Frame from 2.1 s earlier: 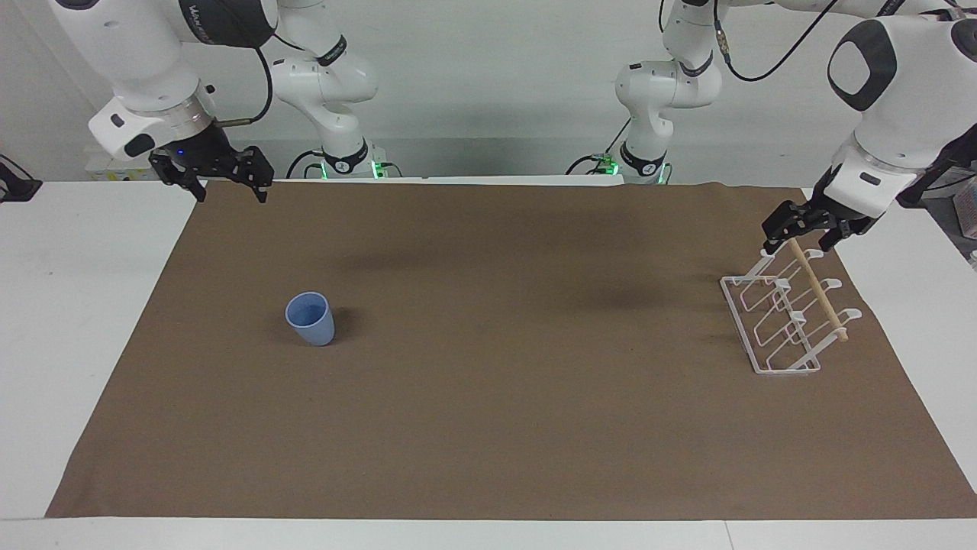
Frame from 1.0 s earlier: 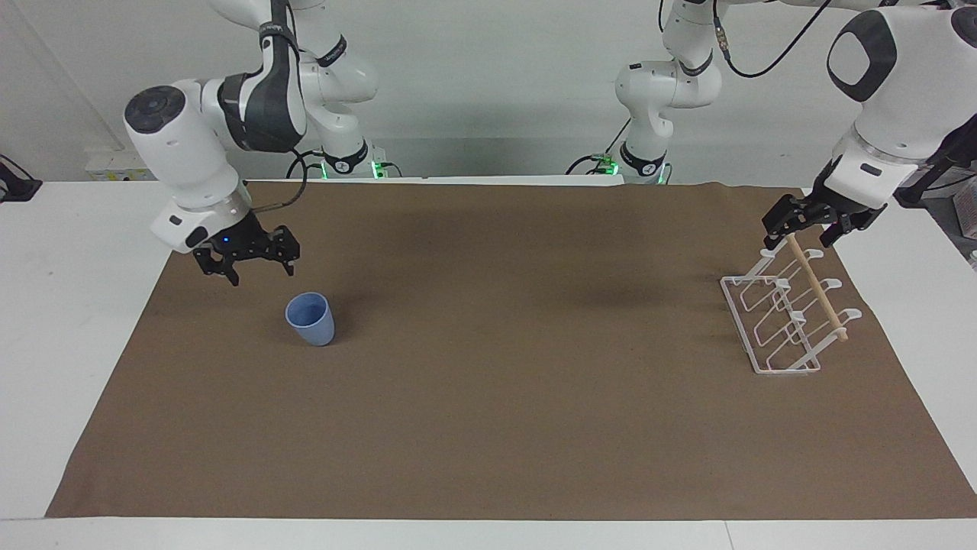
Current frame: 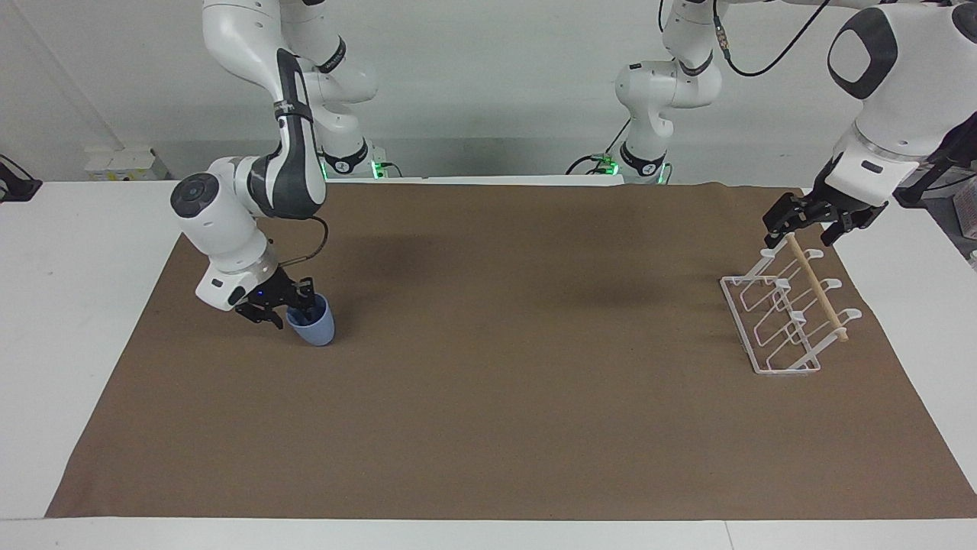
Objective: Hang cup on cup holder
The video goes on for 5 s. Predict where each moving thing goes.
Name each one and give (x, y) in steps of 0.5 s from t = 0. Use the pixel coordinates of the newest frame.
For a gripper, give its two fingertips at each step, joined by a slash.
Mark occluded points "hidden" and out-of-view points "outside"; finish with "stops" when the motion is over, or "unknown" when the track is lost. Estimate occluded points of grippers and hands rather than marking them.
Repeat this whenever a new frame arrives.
blue plastic cup: (310, 318) (317, 312) (393, 282) (494, 245) (550, 230) (561, 234) stops
robot's left gripper: (772, 243)/(825, 240) (772, 243)/(825, 240) (772, 243)/(825, 240) (778, 242)/(829, 238) (771, 232)/(822, 228) (659, 254)/(684, 233) (605, 264)/(605, 232) (585, 265)/(585, 229) (576, 262)/(577, 225) (571, 263)/(571, 234) (571, 263)/(571, 234)
robot's right gripper: (281, 325)/(310, 317) (297, 321)/(299, 320) (374, 292)/(375, 291) (494, 246)/(495, 245) (540, 233)/(540, 233) (552, 240)/(553, 240) stops

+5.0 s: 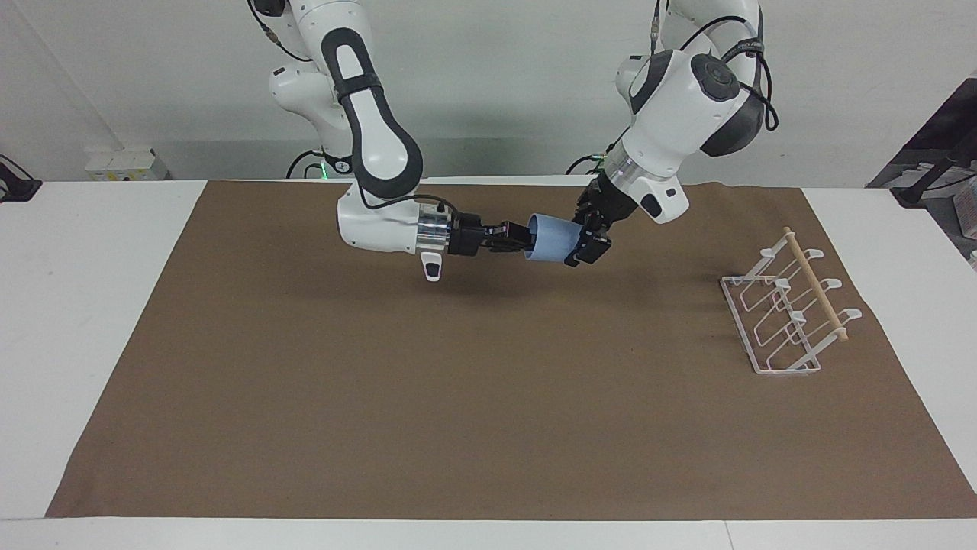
blue plastic cup: (560, 238) (571, 240) (665, 261) (772, 270) (817, 287) (822, 310) (818, 315) (814, 317) (802, 327) (784, 338) (783, 337)
robot's left gripper: (571, 263)/(571, 234) (582, 262)/(581, 232) (679, 279)/(674, 248) (798, 282)/(793, 249) (838, 303)/(846, 267) (831, 327)/(842, 292) (823, 330)/(835, 296) (819, 335)/(833, 302) (816, 338)/(832, 302) (812, 337)/(827, 295) (814, 326)/(829, 285)
robot's right gripper: (548, 243)/(549, 242) (497, 245)/(516, 229) (351, 254)/(389, 235) (230, 242)/(282, 235) (179, 191)/(238, 189) stops

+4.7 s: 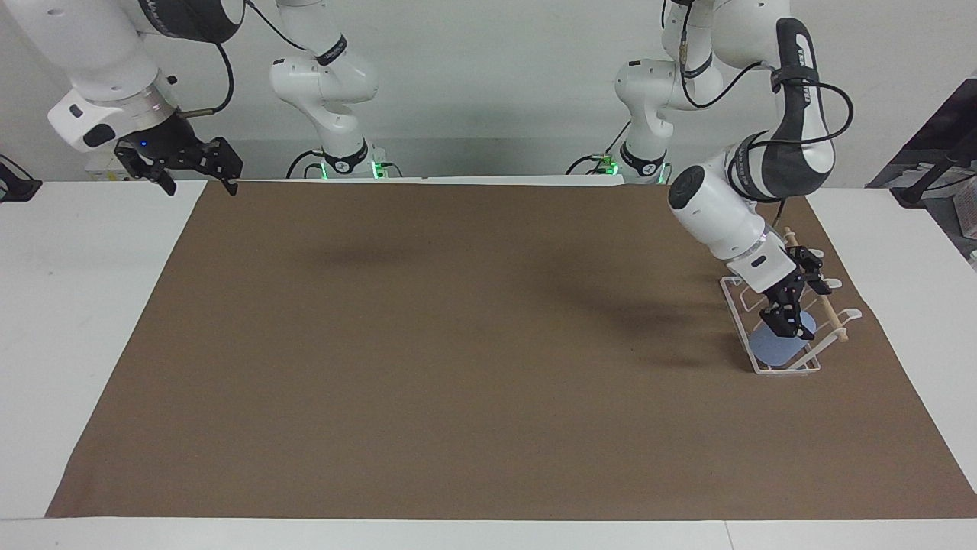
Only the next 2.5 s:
robot's left gripper: (813, 334)/(828, 292) (809, 304)/(828, 264) (771, 264)/(814, 241) (758, 234)/(810, 228) (755, 230)/(808, 229) (767, 238)/(819, 237)

